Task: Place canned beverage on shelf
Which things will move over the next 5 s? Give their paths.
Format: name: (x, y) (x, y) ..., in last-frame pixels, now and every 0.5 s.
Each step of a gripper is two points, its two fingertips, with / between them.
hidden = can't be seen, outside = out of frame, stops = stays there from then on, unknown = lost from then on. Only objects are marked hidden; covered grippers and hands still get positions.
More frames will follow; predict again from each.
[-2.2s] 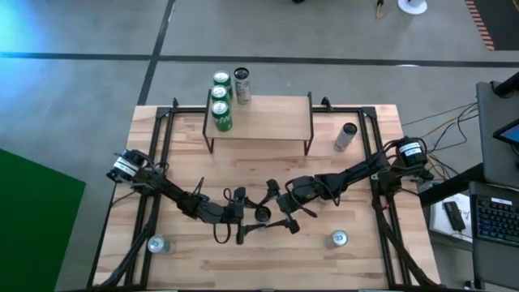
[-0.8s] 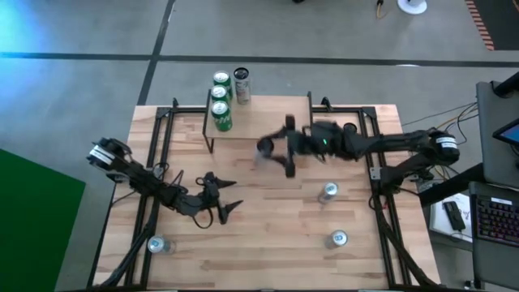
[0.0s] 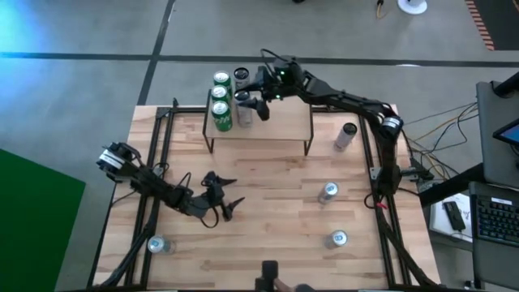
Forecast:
robot's left gripper: (237, 180)/(245, 196) (237, 176)/(245, 192) (236, 176)/(245, 191) (236, 176)/(245, 191) (234, 173)/(243, 188) (234, 172)/(243, 187) (234, 173)/(244, 188) (236, 173)/(246, 188) (247, 180)/(255, 196) stops
robot's right gripper: (241, 102)/(242, 91) (241, 95)/(241, 83) (242, 98)/(241, 86) (241, 100)/(240, 86) (242, 97)/(241, 81) (261, 91)/(266, 77) (291, 104)/(299, 90) (333, 117)/(347, 107) (339, 132)/(352, 123) (342, 142)/(354, 134) (338, 137)/(348, 129)

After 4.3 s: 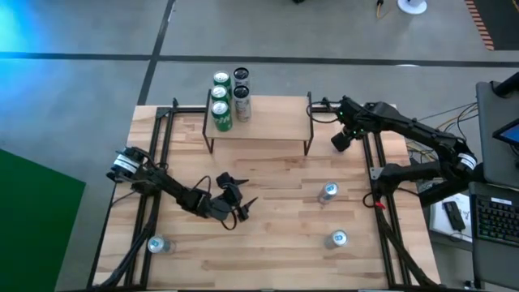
silver can with black lid: (345, 137) (343, 137) (341, 136) (341, 135) (330, 151) (312, 171) hidden hidden hidden (279, 181) (279, 181)
robot's left gripper: (249, 180)/(257, 196) (248, 180)/(257, 196) (248, 180)/(257, 196) (248, 180)/(257, 195) (247, 178)/(256, 193) (246, 177)/(256, 192) (247, 180)/(256, 196) (250, 183)/(258, 199) (253, 188)/(261, 204) (261, 180)/(270, 196) (268, 177)/(281, 191)
robot's right gripper: (342, 140)/(355, 131) (340, 138)/(350, 131) (336, 136)/(348, 127) (337, 135)/(347, 129) (332, 146)/(341, 139) (314, 172)/(323, 162) (284, 178)/(292, 168) (273, 182)/(282, 170) (271, 182)/(280, 169) (281, 169)/(292, 155) (304, 172)/(315, 159)

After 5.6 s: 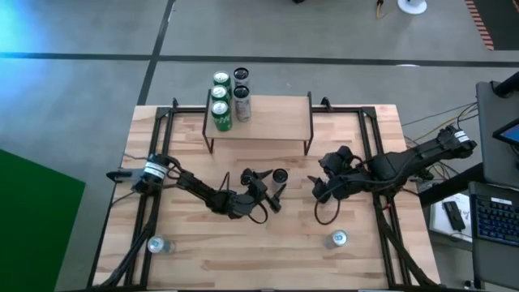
silver can with black lid: (279, 181) (278, 179) (283, 189) (287, 199) (292, 208) (284, 192) (265, 142) (247, 122) (241, 118) stops
robot's left gripper: (273, 169)/(285, 182) (276, 171)/(285, 181) (292, 194)/(294, 208) (294, 201)/(294, 215) (294, 201)/(294, 215) (281, 186)/(284, 205) (242, 177)/(249, 192) (247, 178)/(254, 194) stops
robot's right gripper: (308, 176)/(318, 163) (305, 179)/(313, 165) (300, 209)/(299, 191) (295, 217)/(293, 199) (291, 216)/(290, 203) (284, 203)/(284, 189) (260, 139)/(264, 125) (244, 121)/(248, 109) (238, 118)/(242, 106) (239, 118)/(244, 105) (243, 116)/(248, 98)

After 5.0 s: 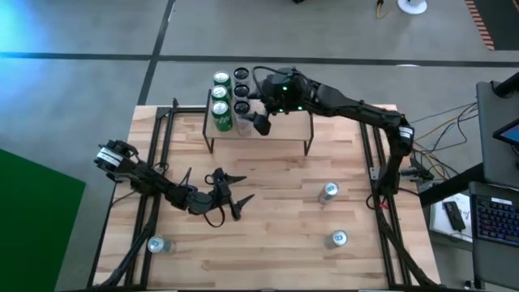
blue and silver can: (328, 193) (328, 193) (328, 193) (328, 193) (328, 193) (327, 193) (327, 193) (325, 191) (302, 176) (284, 132) (275, 104)
robot's left gripper: (247, 177)/(254, 193) (231, 174)/(240, 190) (219, 184)/(225, 201) (230, 184)/(239, 199) (252, 192)/(258, 207) (252, 191)/(258, 205) (252, 191)/(258, 205) (251, 191)/(258, 205) (252, 188)/(258, 202) stops
robot's right gripper: (243, 116)/(248, 98) (263, 150)/(266, 130) (288, 197)/(284, 177) (306, 184)/(310, 168) (335, 190)/(337, 172) (336, 199)/(334, 180) (333, 203)/(329, 183) (329, 196)/(328, 185) (309, 177)/(311, 165) (279, 120)/(285, 109) (275, 101)/(280, 92)

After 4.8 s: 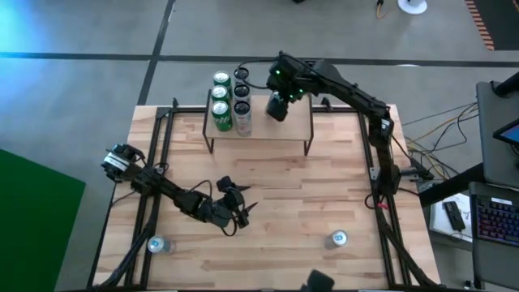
blue and silver can: (274, 105) (276, 101) (279, 105) (281, 108) (283, 110) (283, 110) (281, 112) (278, 113) (275, 109) (270, 103) (264, 97)
robot's left gripper: (250, 187)/(257, 201) (250, 181)/(258, 194) (250, 174)/(258, 187) (251, 175)/(258, 188) (247, 181)/(255, 194) (238, 187)/(246, 199) (238, 188)/(246, 199) (239, 192)/(245, 201) stops
robot's right gripper: (275, 106)/(280, 96) (277, 101)/(283, 91) (285, 107)/(290, 97) (279, 110)/(286, 96) (284, 101)/(292, 87) (291, 114)/(298, 99) (286, 116)/(291, 103) (276, 116)/(280, 103) (275, 112)/(278, 103) (266, 102)/(270, 93) (257, 97)/(261, 88)

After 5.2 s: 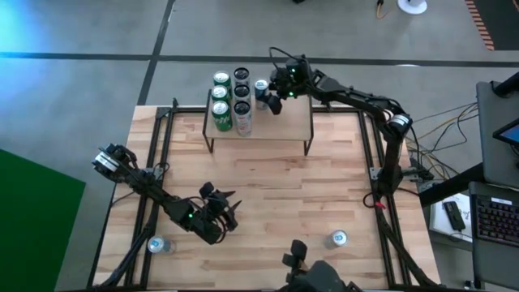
blue and silver can: (337, 239) (337, 239) (337, 239) (337, 239) (337, 239) (337, 239) (336, 240) (333, 247) (325, 252) (324, 253) (315, 251)
robot's left gripper: (236, 192)/(241, 200) (235, 190)/(241, 197) (233, 188)/(240, 196) (235, 184)/(242, 193) (254, 196)/(259, 208) (264, 203)/(268, 216) (267, 210)/(271, 223) (265, 216)/(269, 229) (265, 217)/(269, 230) (266, 224)/(268, 237) (266, 224)/(268, 238)
robot's right gripper: (259, 98)/(262, 89) (260, 97)/(264, 86) (280, 98)/(287, 85) (307, 148)/(312, 133) (324, 194)/(325, 177) (344, 207)/(349, 191) (357, 234)/(359, 220) (341, 244)/(341, 230) (338, 247)/(338, 233) (344, 272)/(338, 257) (331, 273)/(324, 258)

